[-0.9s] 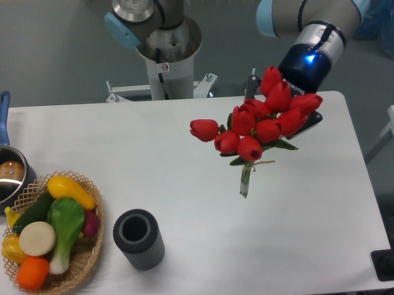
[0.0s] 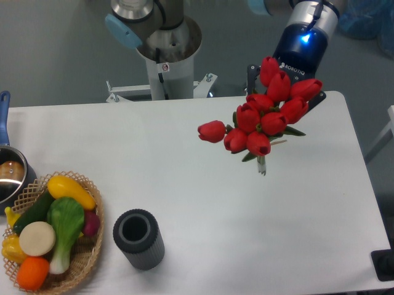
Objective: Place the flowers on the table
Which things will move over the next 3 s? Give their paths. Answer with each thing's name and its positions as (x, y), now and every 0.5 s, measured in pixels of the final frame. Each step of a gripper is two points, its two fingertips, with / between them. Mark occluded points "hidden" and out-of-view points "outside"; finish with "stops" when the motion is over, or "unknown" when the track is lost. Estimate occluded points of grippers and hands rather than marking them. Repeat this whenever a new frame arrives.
red tulip bouquet: (265, 114) (249, 146) (233, 178) (220, 199) (219, 203) (219, 207) (223, 215)
gripper: (272, 137)/(255, 130) (272, 148)/(256, 145) (246, 177)/(232, 174) (235, 194)/(223, 190) (231, 201)/(219, 197) (234, 204)/(218, 199) (239, 208)/(219, 201)

